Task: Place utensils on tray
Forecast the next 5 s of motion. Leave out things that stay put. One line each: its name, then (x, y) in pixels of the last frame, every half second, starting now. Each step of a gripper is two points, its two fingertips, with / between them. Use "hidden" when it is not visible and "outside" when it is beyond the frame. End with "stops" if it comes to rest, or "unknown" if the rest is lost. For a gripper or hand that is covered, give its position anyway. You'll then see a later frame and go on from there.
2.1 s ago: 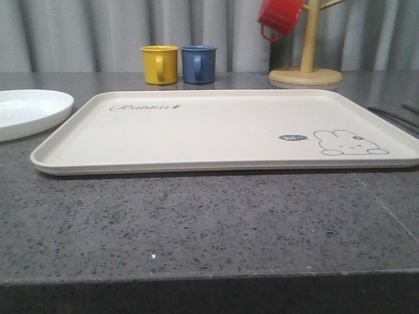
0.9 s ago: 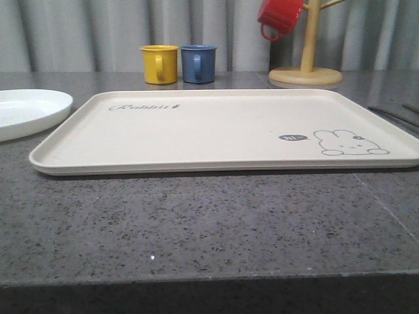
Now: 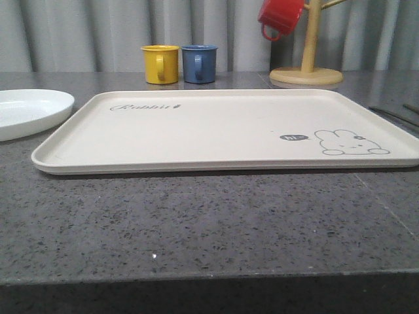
white plate: (13, 115) (13, 115) (13, 115) (13, 115) (13, 115) (14, 109) (35, 74) (124, 60) (159, 114) (160, 127) (160, 127)
left gripper: outside outside outside outside outside outside outside (68, 46)/(59, 50) (109, 91)/(94, 97) (115, 94)/(86, 103) outside

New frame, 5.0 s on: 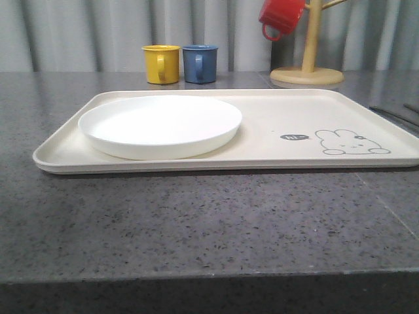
metal fork: (402, 119) (402, 119) (402, 119) (402, 119) (402, 119) (402, 119) (402, 119) (403, 109) (358, 85) (306, 92) (281, 127)
right gripper: outside outside outside outside outside (404, 120)/(418, 124) (403, 131)/(417, 134) (405, 117)/(417, 121) (348, 87)/(358, 90) (289, 91)/(300, 93) (268, 126)/(279, 127)

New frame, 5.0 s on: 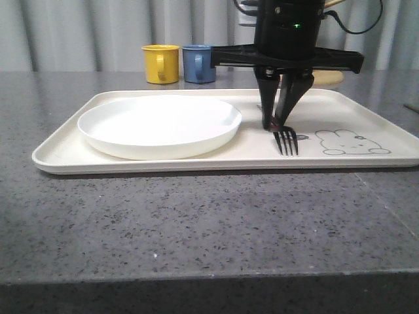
metal chopsticks: (414, 109) (414, 109) (414, 109) (414, 109) (414, 109) (409, 107) (341, 104) (316, 126) stops
right gripper: (267, 128)/(278, 129) outside outside outside outside outside (347, 108)/(363, 112) (316, 127)/(334, 132) outside outside outside

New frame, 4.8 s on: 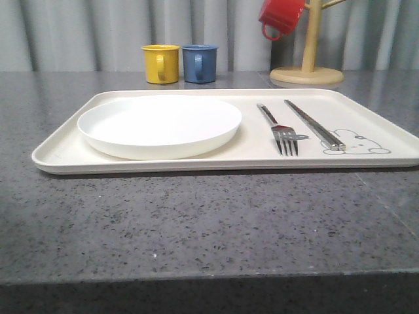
metal spoon: hidden hidden (403, 86) (367, 115) (358, 123) (357, 125) stops
right gripper: outside outside (403, 89)/(415, 92) (359, 110)/(368, 113) outside outside outside outside outside outside outside

